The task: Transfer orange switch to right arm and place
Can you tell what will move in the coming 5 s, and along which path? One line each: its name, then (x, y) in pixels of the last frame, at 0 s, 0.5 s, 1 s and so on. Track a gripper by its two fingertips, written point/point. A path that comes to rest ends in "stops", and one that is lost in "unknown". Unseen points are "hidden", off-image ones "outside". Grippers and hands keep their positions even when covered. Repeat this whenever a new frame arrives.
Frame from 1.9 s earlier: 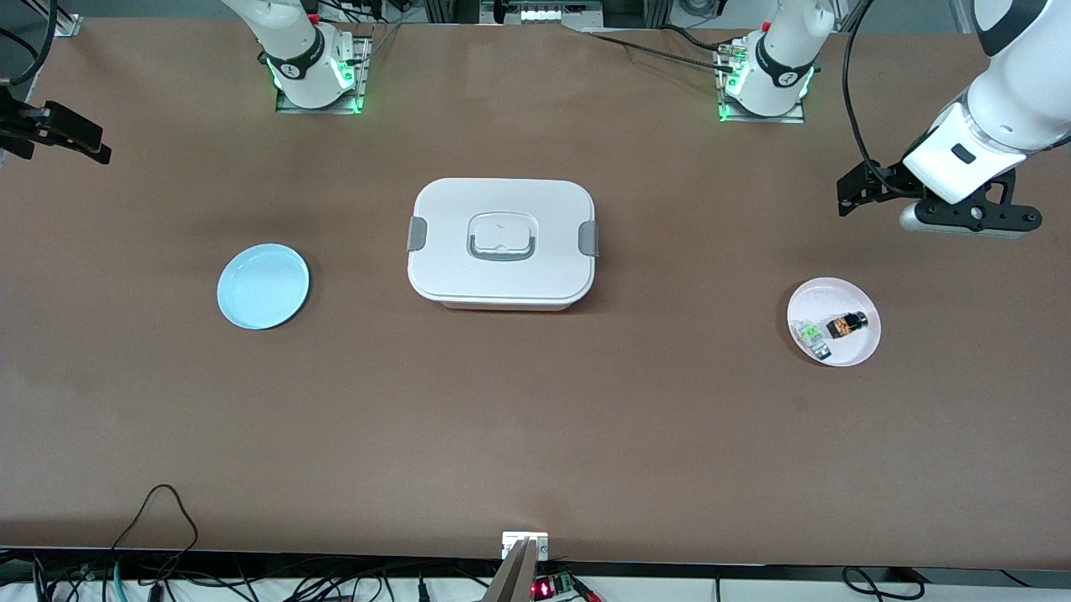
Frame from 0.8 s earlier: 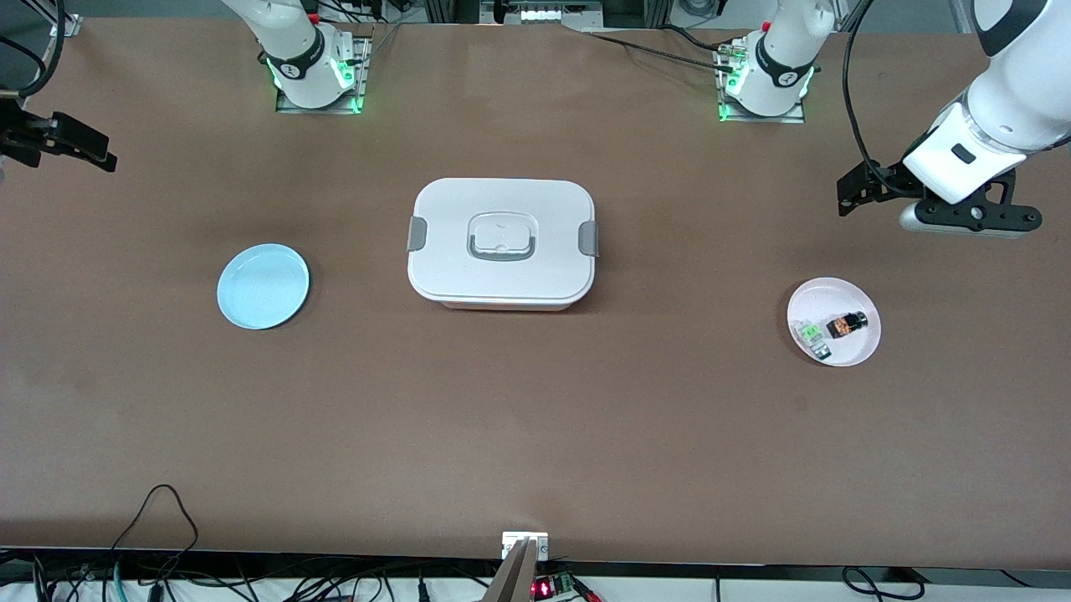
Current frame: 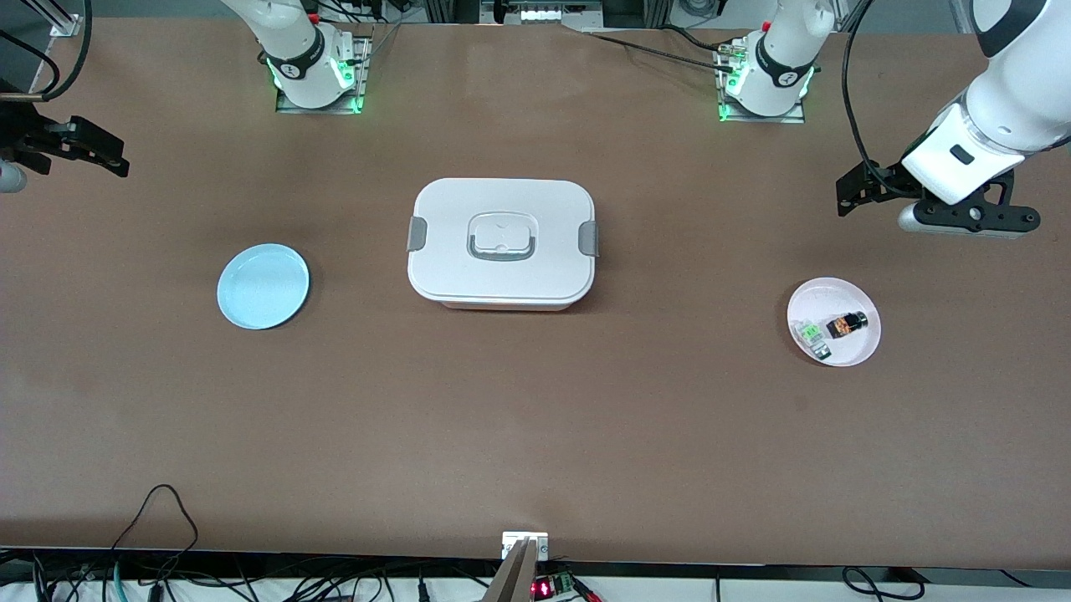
robot's left gripper: (841, 211)/(905, 216) (837, 211)/(900, 215) (826, 219)/(887, 224) (827, 254)/(889, 260) (837, 268)/(898, 270) (851, 253)/(907, 244) (857, 289)/(908, 274) (845, 306)/(884, 292) (850, 334)/(888, 320) (840, 335)/(876, 323) (835, 332)/(870, 320)
robot's right gripper: (52, 168)/(123, 171) (53, 168)/(124, 172) (81, 177)/(150, 178) (130, 200)/(195, 197) (163, 226)/(225, 220) (157, 227)/(220, 222) (156, 228)/(219, 223) (156, 229)/(218, 224) (155, 229)/(218, 224) (156, 229)/(219, 224) (171, 228)/(229, 223)

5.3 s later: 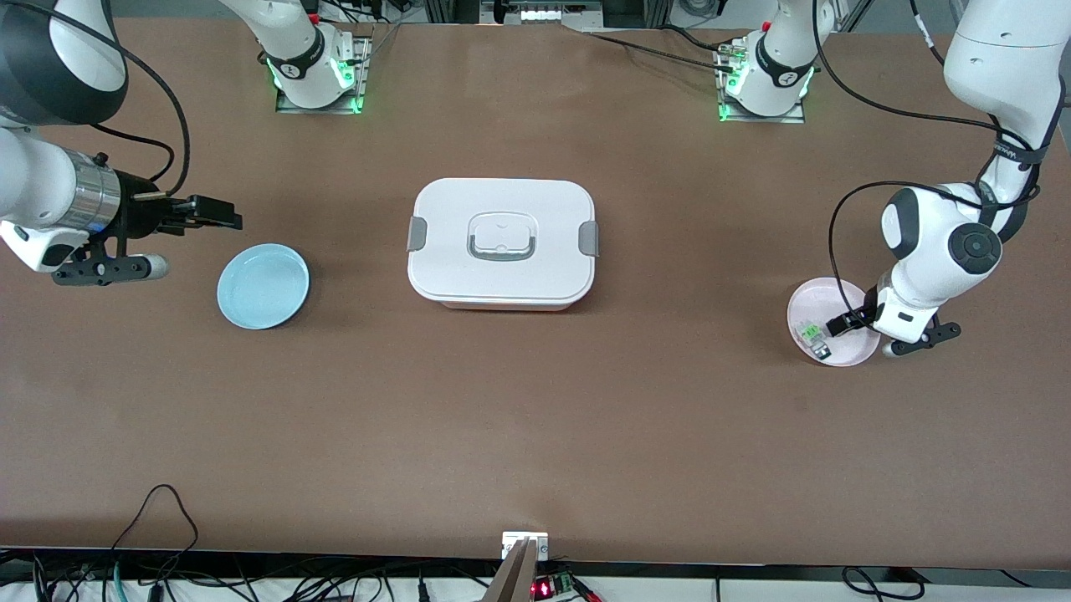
robot's right gripper: (183, 229)/(236, 224) (243, 228)/(288, 219) (306, 230)/(342, 219) (331, 232)/(363, 222) (330, 240)/(362, 228) (315, 239)/(345, 225) (301, 234)/(330, 221) (296, 230)/(324, 217) stops

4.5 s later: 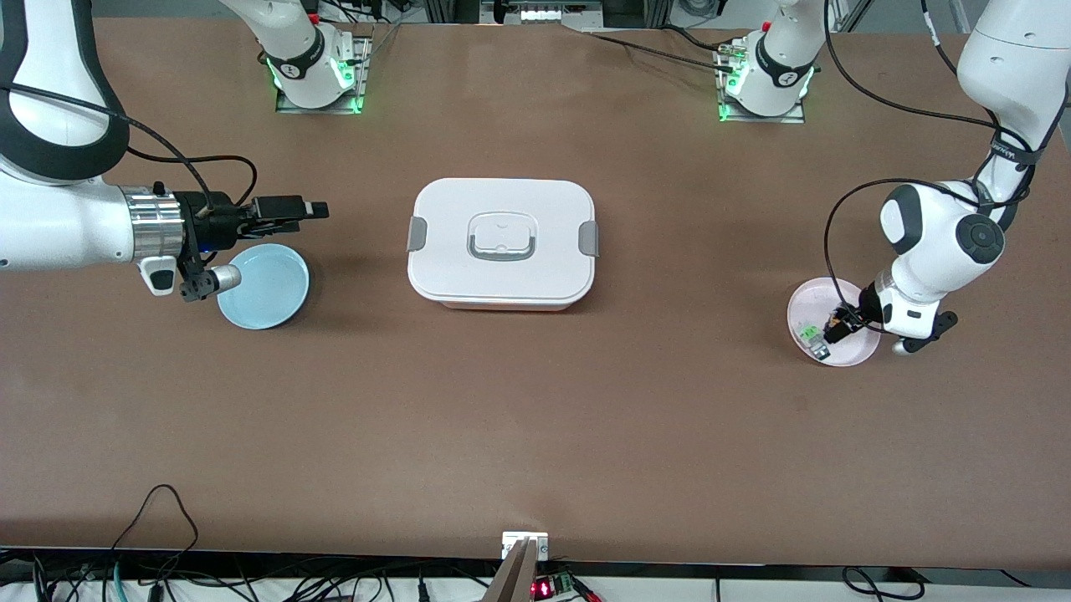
orange and black switch: (840, 324) (840, 324) (840, 324) (840, 324) (840, 324) (835, 326) (849, 329) (818, 319) (784, 308) (750, 297) (667, 272)
robot's left gripper: (827, 340)/(857, 319) (832, 342)/(862, 321) (831, 339)/(859, 316) (833, 339)/(859, 313) (831, 336)/(856, 309) (825, 332)/(847, 309) (837, 335)/(860, 315) (857, 322)/(891, 312) (839, 309)/(874, 311) (754, 298)/(787, 315) (647, 262)/(673, 291)
robot's right gripper: (298, 224)/(325, 211) (298, 224)/(325, 211) (298, 223)/(326, 209) (298, 222)/(326, 209) (298, 222)/(326, 209) (298, 222)/(326, 209) (298, 222)/(326, 209) (299, 221)/(326, 207) (302, 219)/(329, 207) (331, 225)/(346, 220) (383, 233)/(384, 235)

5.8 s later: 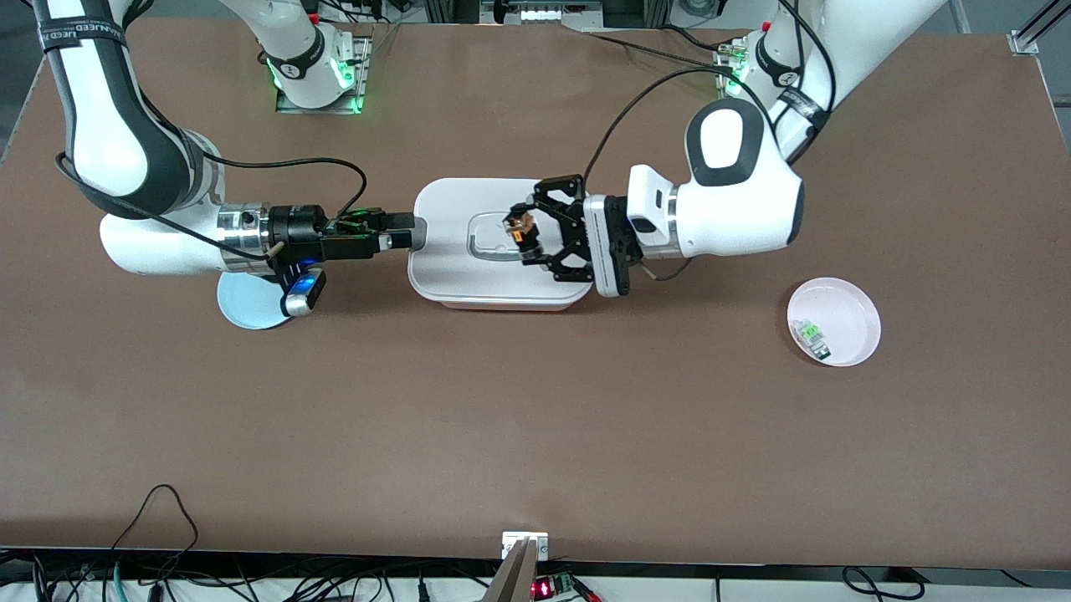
orange and black switch: (520, 227) (502, 228) (483, 229) (472, 229) stops
robot's left gripper: (513, 211)/(524, 258) (468, 193)/(475, 243) (467, 207)/(474, 256) stops
robot's right gripper: (414, 220)/(412, 237) (422, 219)/(418, 245) (437, 206)/(436, 234) (447, 199)/(447, 231) (453, 201)/(452, 236) (458, 203)/(456, 238) (468, 207)/(465, 242) (472, 205)/(469, 239) (477, 206)/(475, 234) (481, 214)/(479, 228) (482, 215)/(480, 228)

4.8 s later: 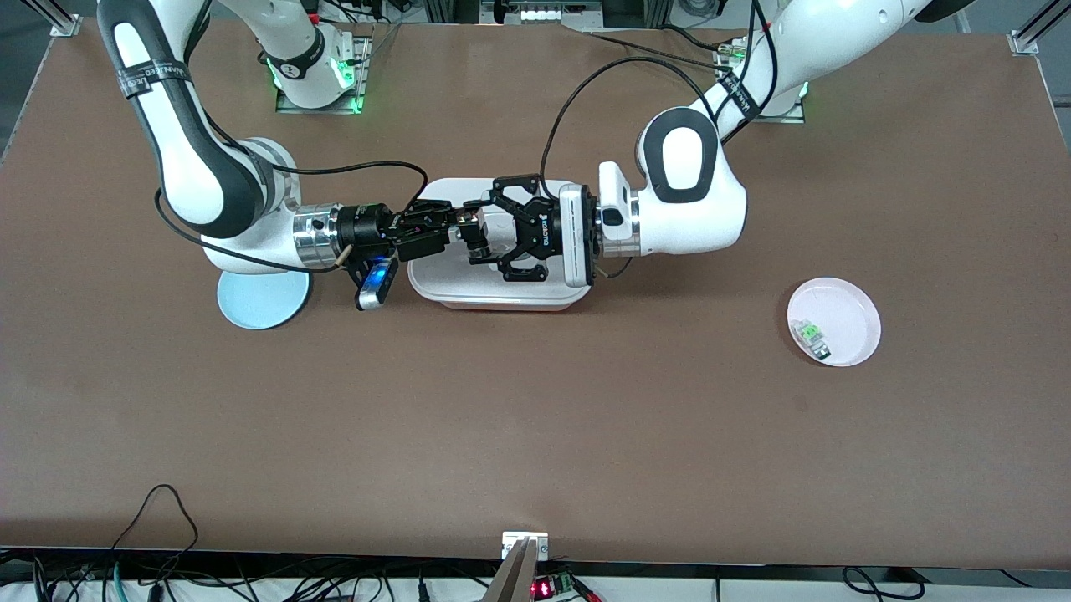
orange and black switch: (472, 229) (471, 226) (469, 223) (454, 226) (398, 243) (343, 261) (294, 276) (264, 282) (239, 288) (248, 289) (253, 286)
robot's left gripper: (464, 208)/(470, 258) (470, 205)/(478, 267) (483, 198)/(487, 263) (574, 187)/(568, 251) (660, 161)/(655, 221) (724, 159)/(740, 208) (749, 186)/(791, 222) (780, 215)/(842, 237) (835, 229)/(904, 240) (866, 223)/(931, 229) (868, 228)/(934, 232)
robot's right gripper: (482, 215)/(479, 227) (482, 216)/(480, 229) (480, 212)/(481, 220) (466, 202)/(471, 205) (415, 216)/(428, 214) (320, 247)/(339, 236) (252, 285)/(269, 268) (221, 298)/(231, 277) (221, 298)/(227, 278) (232, 302)/(237, 283) (239, 297)/(243, 279)

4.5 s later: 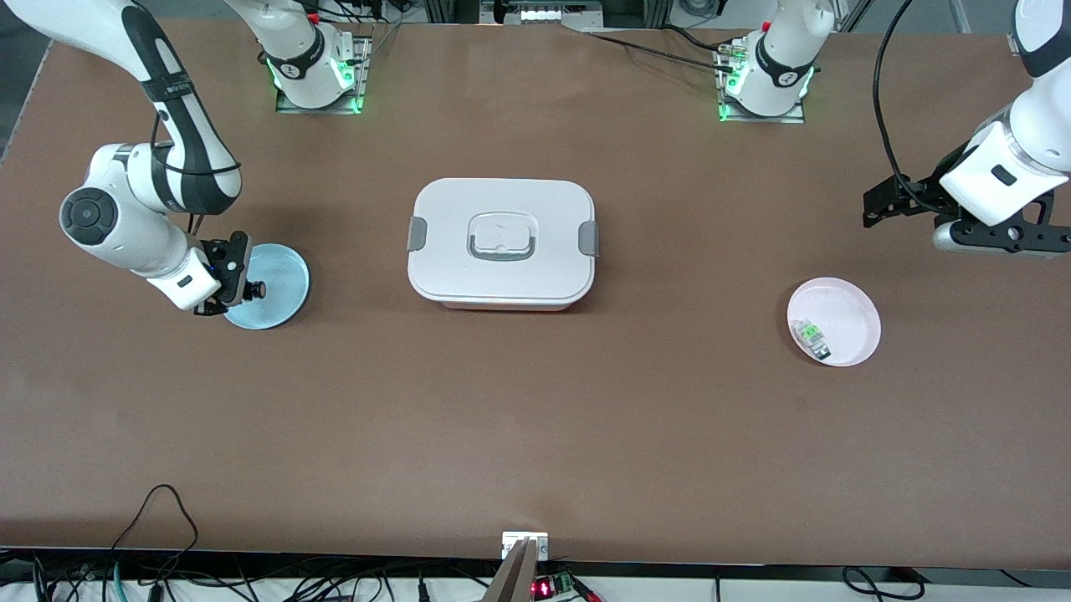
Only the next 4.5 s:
robot's right gripper: (234, 302)/(239, 283) (239, 297)/(243, 278) (244, 293)/(248, 275) (250, 296)/(252, 278) (251, 299)/(259, 268) (220, 316)/(242, 271) (211, 312)/(254, 273) (239, 247)/(295, 235) (97, 196)/(165, 208) (33, 194)/(108, 203)

